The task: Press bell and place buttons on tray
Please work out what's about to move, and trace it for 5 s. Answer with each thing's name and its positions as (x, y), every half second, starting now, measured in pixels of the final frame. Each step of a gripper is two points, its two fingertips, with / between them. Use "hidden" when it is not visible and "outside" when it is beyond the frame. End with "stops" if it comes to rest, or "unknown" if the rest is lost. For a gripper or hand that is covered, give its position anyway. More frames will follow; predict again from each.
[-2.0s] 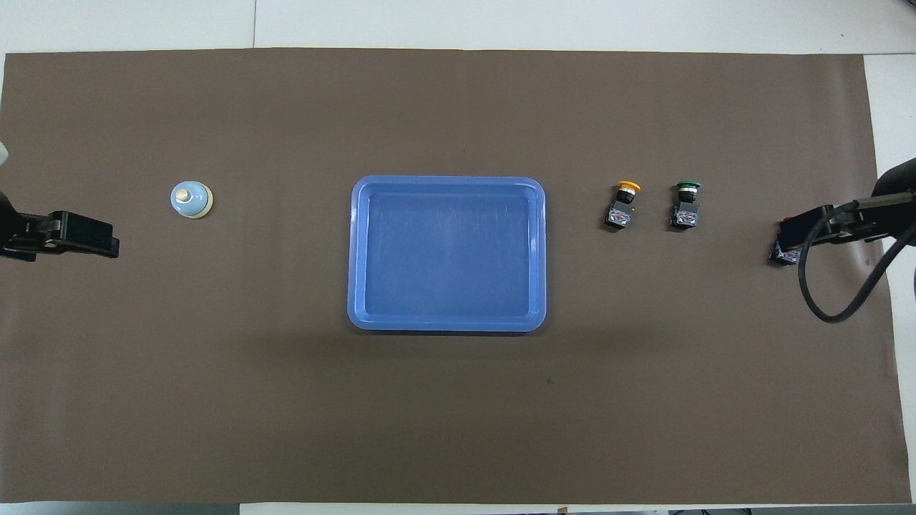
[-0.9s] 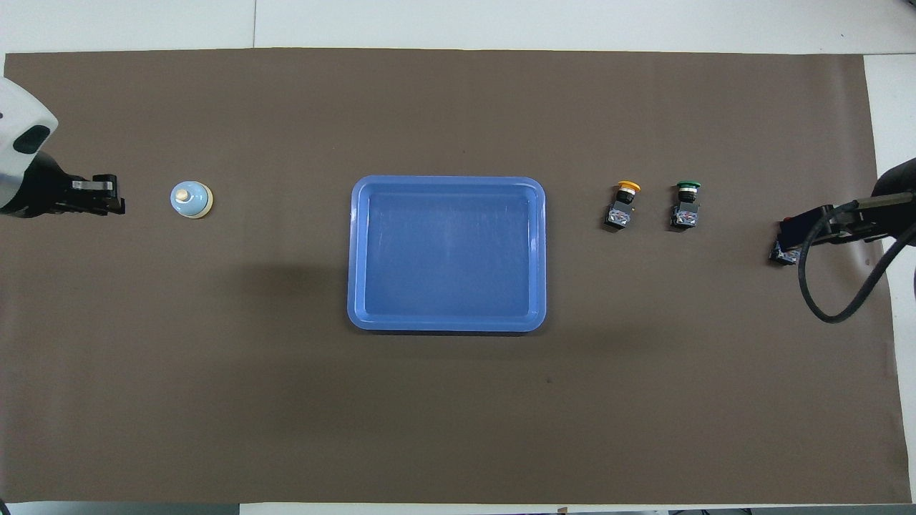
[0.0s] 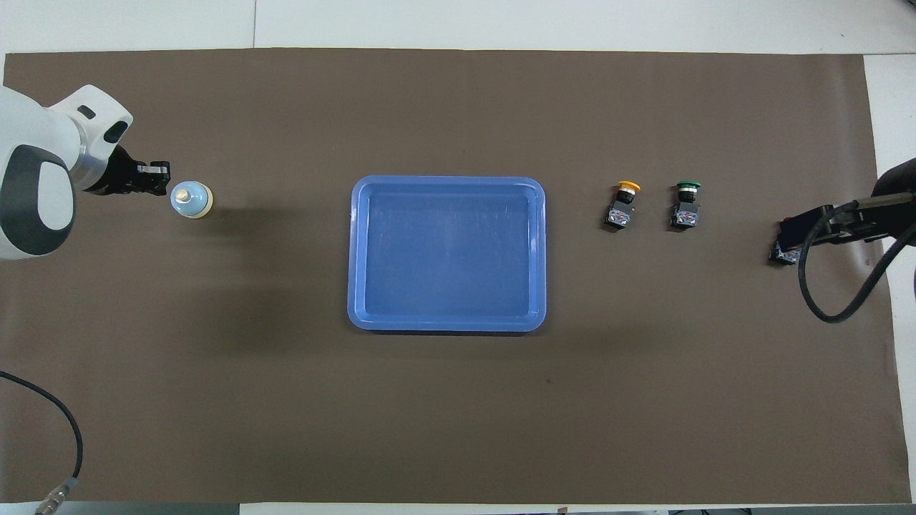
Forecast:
robot's left gripper: (157, 186)/(156, 186) (162, 185)/(161, 185) (172, 188)/(172, 189) (153, 188)/(153, 188) (90, 186)/(50, 193) (70, 226)/outside (98, 238)/(19, 245) (120, 247)/(43, 251) (125, 248)/(48, 252) (113, 248)/(35, 254) (112, 248)/(35, 254)
robot's right gripper: (865, 232)/(786, 241) (865, 232)/(786, 241) (865, 232)/(786, 241) (865, 232)/(786, 241) (865, 232)/(786, 241) (864, 232)/(786, 242) (837, 218)/(760, 226) (713, 203)/(650, 200) (657, 196)/(605, 192) (645, 197)/(596, 190) (638, 205)/(597, 199)

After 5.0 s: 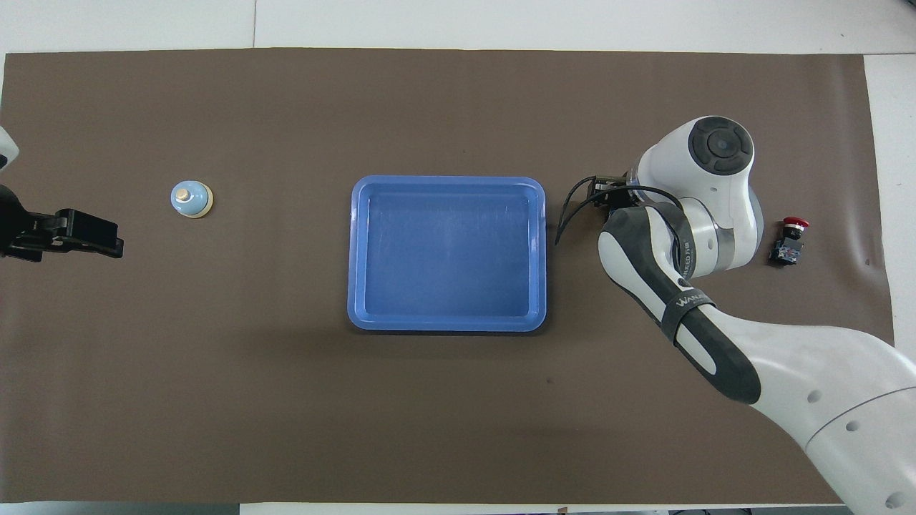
yellow push button: (623, 205) hidden hidden hidden hidden hidden (495, 249) stops
robot's right gripper: (637, 205)/(597, 199) (628, 202)/(606, 199) (592, 192)/(567, 190) (519, 222)/(494, 221) (510, 245)/(487, 245) (523, 248)/(475, 244) (625, 193)/(571, 182) (720, 187)/(668, 181) (699, 210)/(652, 208) (688, 212)/(667, 211) (657, 200)/(635, 199)

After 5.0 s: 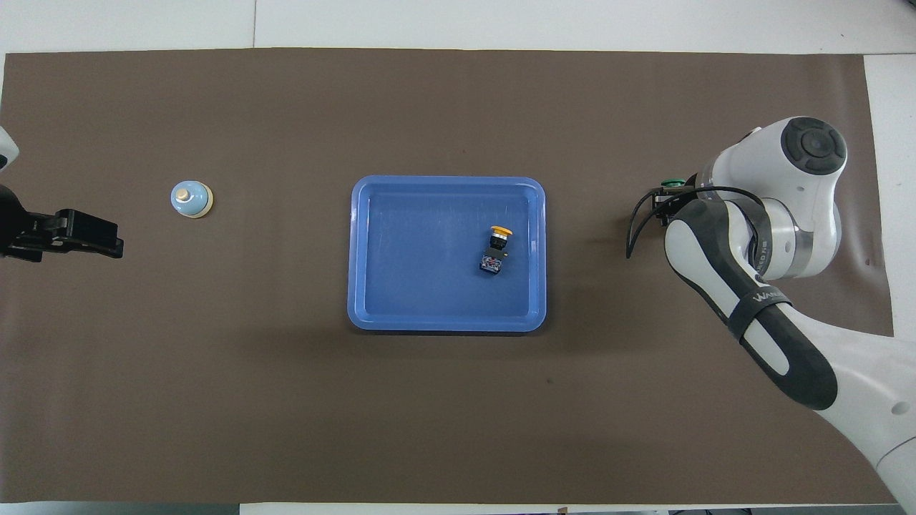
green push button: (673, 202) hidden hidden hidden hidden (442, 267) stops
robot's right gripper: (666, 203)/(644, 202) (540, 215)/(517, 214) (471, 254)/(450, 251) (463, 272)/(442, 269) (473, 277)/(428, 267) (576, 218)/(522, 202) (745, 187)/(686, 177) (838, 212)/(782, 202) (822, 239)/(770, 228) (802, 244)/(777, 238) (795, 241)/(771, 236)

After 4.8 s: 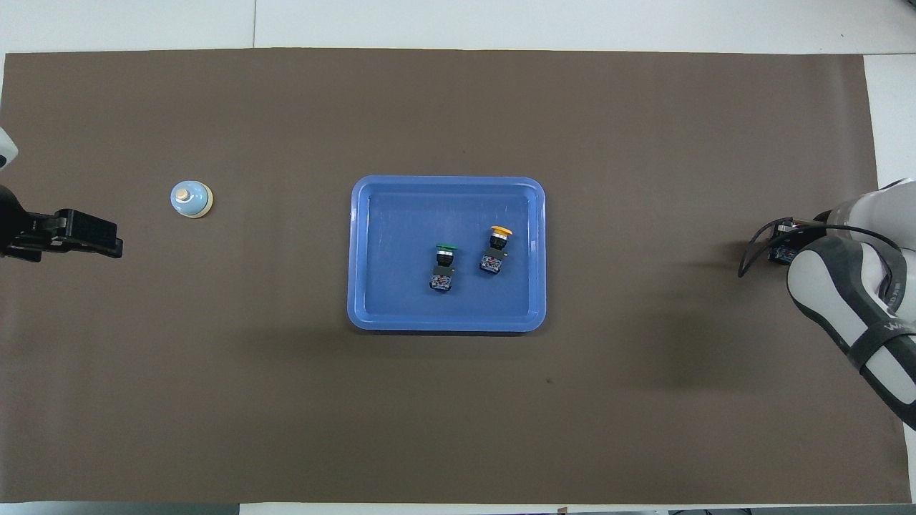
red push button: (789, 242) (777, 236) (618, 202) hidden hidden hidden hidden (392, 279) stops
robot's right gripper: (799, 244)/(776, 239) (767, 220)/(742, 215) (633, 206)/(607, 198) (472, 250)/(448, 240) (409, 276)/(386, 267) (408, 285)/(386, 278) (422, 290)/(377, 275) (513, 228)/(459, 206) (692, 183)/(626, 178) (838, 186)/(765, 194) (895, 231)/(814, 240)

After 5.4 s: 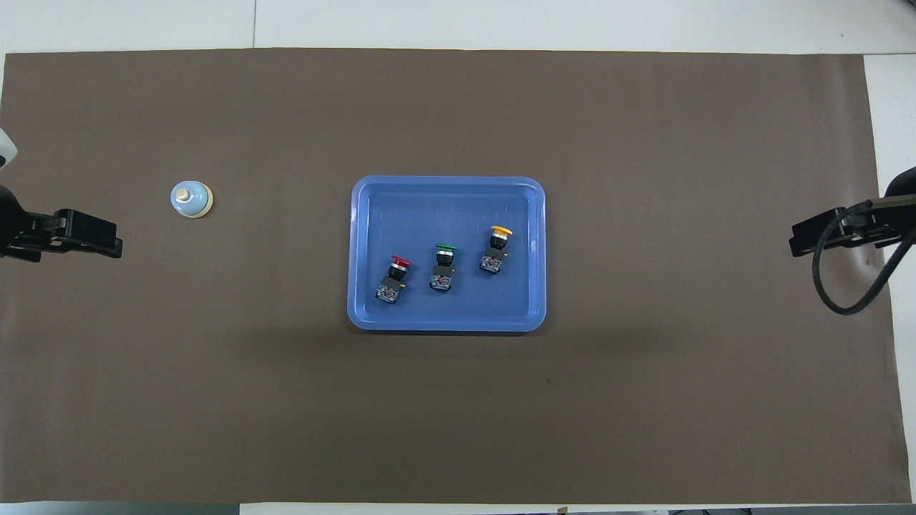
robot's left gripper: (111, 248)/(34, 254) (111, 248)/(34, 254) (111, 248)/(34, 254) (104, 248)/(27, 255) (105, 248)/(33, 254) (134, 214)/(130, 214) (171, 192)/(170, 192) (170, 186)/(169, 186) (169, 189)/(169, 189) (170, 184)/(169, 184) (133, 181)/(133, 181)

